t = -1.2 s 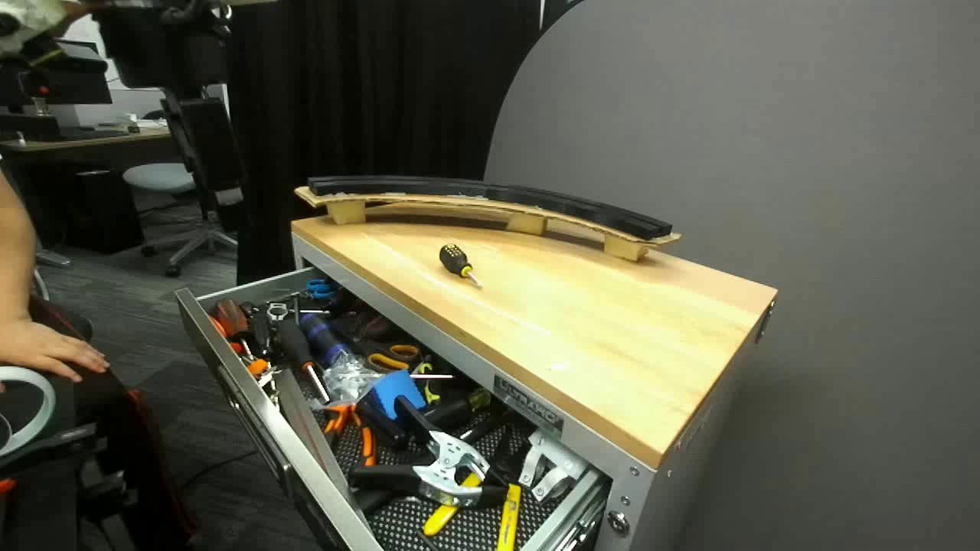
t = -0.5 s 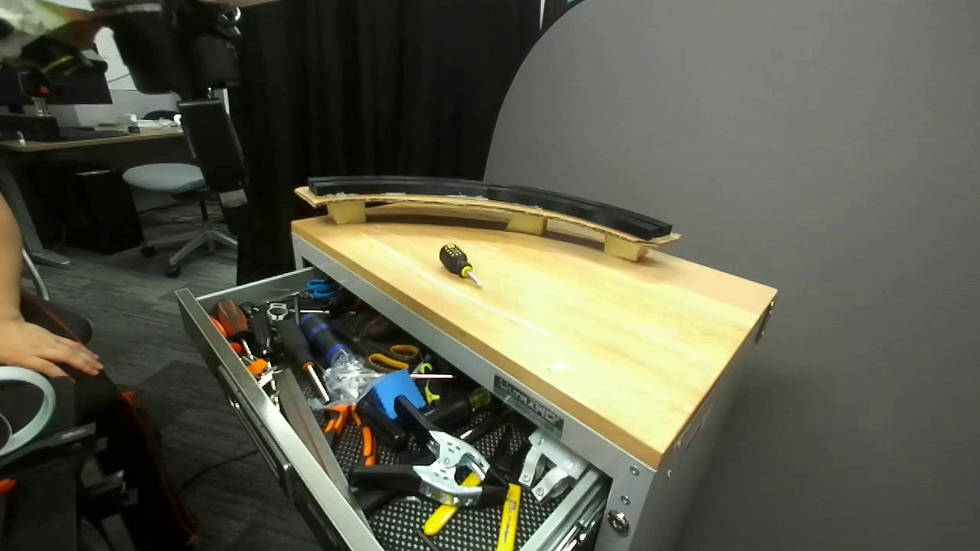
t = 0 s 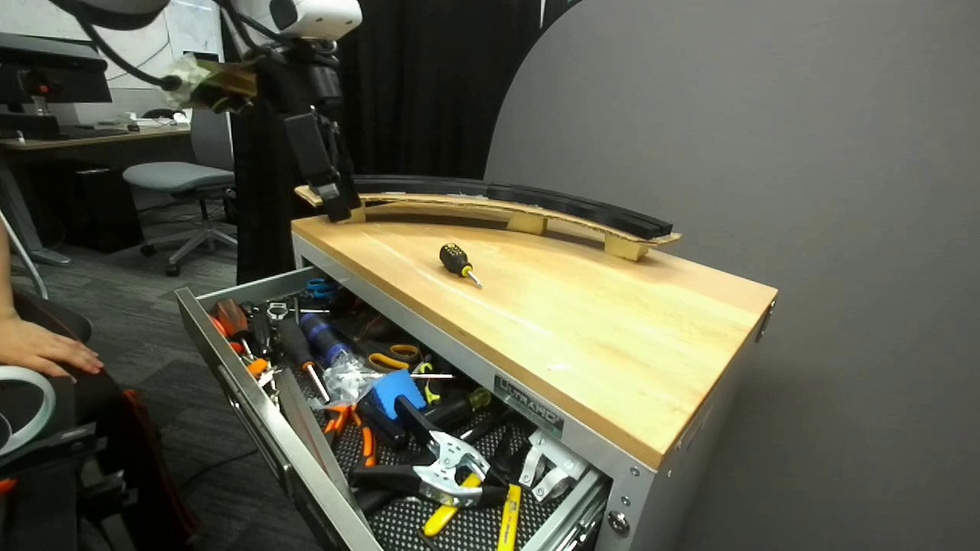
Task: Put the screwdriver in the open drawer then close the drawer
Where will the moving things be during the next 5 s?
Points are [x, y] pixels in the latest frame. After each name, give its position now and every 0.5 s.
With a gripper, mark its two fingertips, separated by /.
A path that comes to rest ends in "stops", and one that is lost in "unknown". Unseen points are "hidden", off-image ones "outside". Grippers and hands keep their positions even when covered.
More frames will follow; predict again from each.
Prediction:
stubby black and yellow screwdriver: [458, 263] [458, 263] [458, 263] [458, 263] [458, 263] [458, 263] [458, 263] [433, 259] [380, 263] [335, 291] [325, 331]
gripper: [344, 221]/[353, 211] [399, 211]/[426, 200] [423, 237]/[450, 219] [448, 236]/[474, 216] [423, 257]/[456, 243] [445, 273]/[476, 260] [462, 273]/[474, 267] [439, 267]/[445, 262] [387, 273]/[388, 268] [337, 294]/[330, 289] [321, 314]/[289, 302]

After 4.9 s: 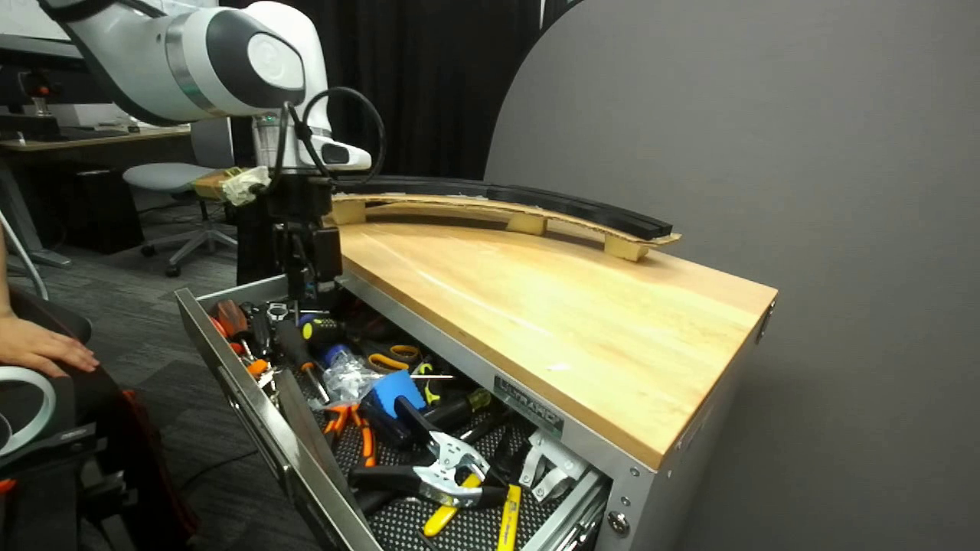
stubby black and yellow screwdriver: [325, 331] [325, 331] [325, 331] [325, 331] [328, 329] [349, 323] hidden hidden hidden hidden hidden
metal tool drawer with black front: [383, 419] [383, 419] [383, 419] [383, 419] [386, 418] [407, 413] [432, 403] [439, 398] stops
gripper: [325, 310]/[300, 300] [310, 333]/[271, 317] [253, 386]/[235, 364] [192, 439]/[201, 422] [244, 422]/[245, 422] [284, 410]/[284, 410] [358, 375]/[358, 374] [376, 375]/[376, 375] [378, 372]/[379, 372] [369, 345]/[375, 337] [348, 281]/[347, 263]

